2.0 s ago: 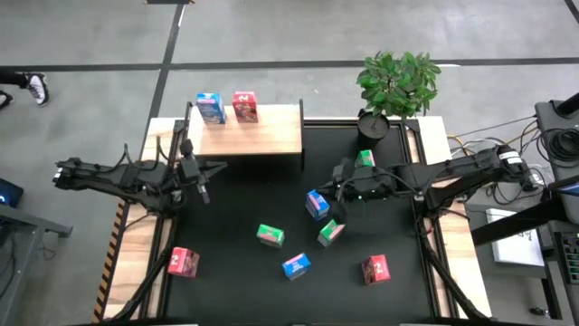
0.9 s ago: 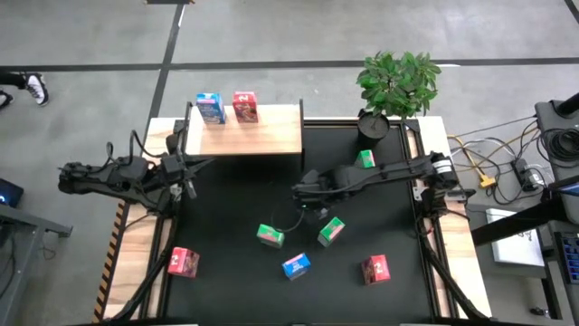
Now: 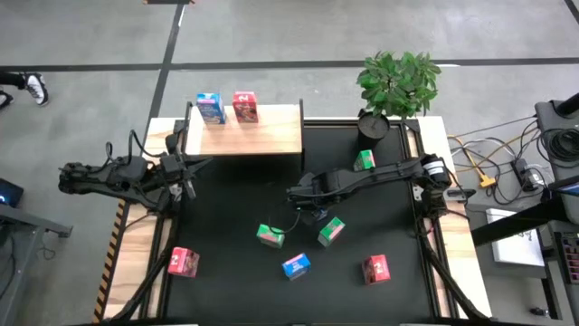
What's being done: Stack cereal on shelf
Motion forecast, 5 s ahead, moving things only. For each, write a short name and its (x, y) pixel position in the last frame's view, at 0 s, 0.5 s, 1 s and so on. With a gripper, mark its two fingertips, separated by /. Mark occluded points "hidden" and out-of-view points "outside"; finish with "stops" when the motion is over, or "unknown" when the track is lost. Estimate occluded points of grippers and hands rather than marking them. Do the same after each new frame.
blue cereal box: (318, 205) hidden (260, 139) (260, 134) (260, 129) stops
left gripper: (213, 158)/(213, 160) (212, 157)/(212, 159) (199, 141)/(200, 144) (198, 141)/(198, 143) (196, 140)/(197, 143) (197, 143)/(198, 146) (206, 154)/(206, 158) (224, 158)/(224, 161) (235, 149)/(236, 157) (252, 128)/(252, 149) (258, 123)/(252, 140)
right gripper: (323, 201)/(311, 211) (316, 173)/(305, 184) (263, 131)/(257, 145) (264, 127)/(256, 139) (265, 123)/(255, 135) (267, 122)/(256, 136) (274, 135)/(268, 152) (287, 173)/(287, 191) (307, 177)/(307, 192) (320, 181)/(319, 194) (319, 183)/(319, 195)

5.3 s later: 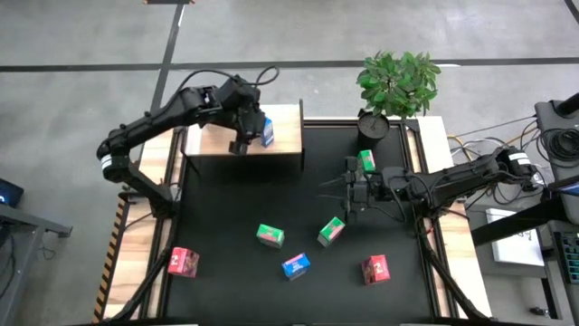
blue cereal box: (260, 128) (260, 128) (261, 127) (249, 130) (237, 134) (228, 132) (221, 127) (214, 122) stops
left gripper: (261, 120)/(252, 135) (264, 120)/(253, 135) (266, 122)/(255, 133) (253, 124)/(245, 136) (240, 126)/(236, 139) (230, 124)/(227, 138) (222, 120)/(219, 134) (214, 115)/(212, 129) (214, 114)/(212, 129) (214, 111)/(212, 129) (217, 106)/(210, 127)

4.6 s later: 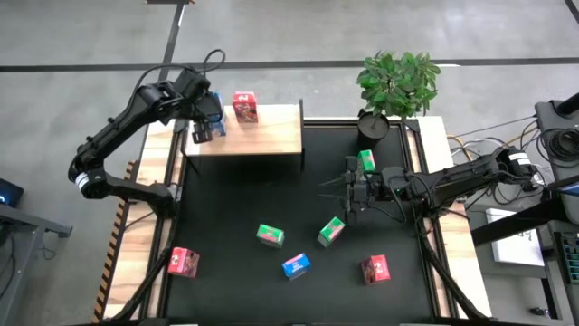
left gripper: (214, 110)/(212, 129) (217, 105)/(210, 126) (219, 110)/(206, 127) (219, 114)/(204, 127) (218, 116)/(204, 128) (210, 117)/(198, 131) (206, 117)/(196, 132) (208, 116)/(198, 130) (208, 116)/(199, 129) (209, 115)/(206, 126) (212, 128)/(210, 133)

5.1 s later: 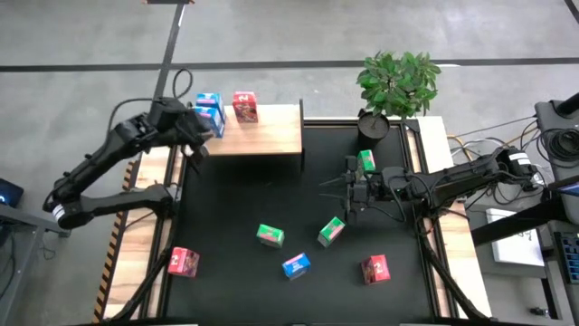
left gripper: (213, 132)/(211, 136) (214, 126)/(213, 129) (209, 128)/(207, 131) (207, 129)/(205, 133) (204, 130)/(203, 135) (225, 139)/(225, 143) (242, 168)/(242, 176) (247, 170)/(247, 178) (252, 172)/(252, 179) (252, 171)/(252, 179) (257, 172)/(257, 180)

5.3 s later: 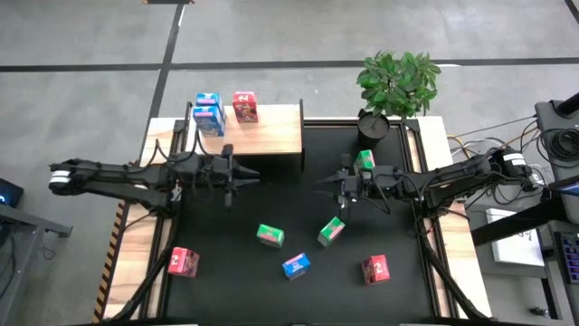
right gripper: (315, 182)/(314, 192) (314, 182)/(313, 192) (314, 183)/(314, 193) (314, 183)/(313, 193) (314, 184)/(313, 195) (314, 185)/(313, 196) (317, 190)/(318, 204) (326, 202)/(332, 220) (328, 216)/(339, 234) (327, 224)/(338, 239) (326, 226)/(336, 237)

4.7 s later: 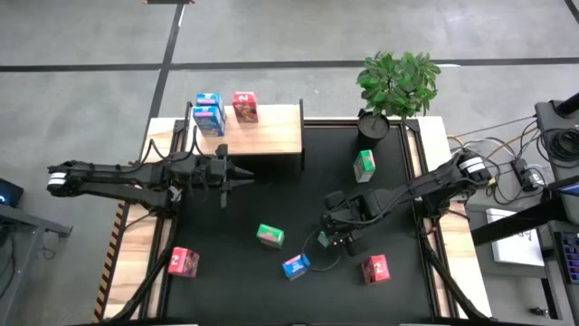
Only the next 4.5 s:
green cereal box: (331, 232) (330, 230) (295, 170) (273, 131) (277, 126) (281, 122) (282, 120) (282, 119) hidden hidden
left gripper: (255, 174)/(255, 181) (255, 174)/(255, 181) (257, 170)/(257, 177) (257, 170)/(257, 177) (250, 168)/(250, 176) (243, 166)/(243, 174) stops
right gripper: (327, 226)/(337, 238) (326, 225)/(336, 235) (294, 164)/(297, 177) (275, 124)/(276, 138) (278, 120)/(279, 133) (282, 115)/(281, 129) stops

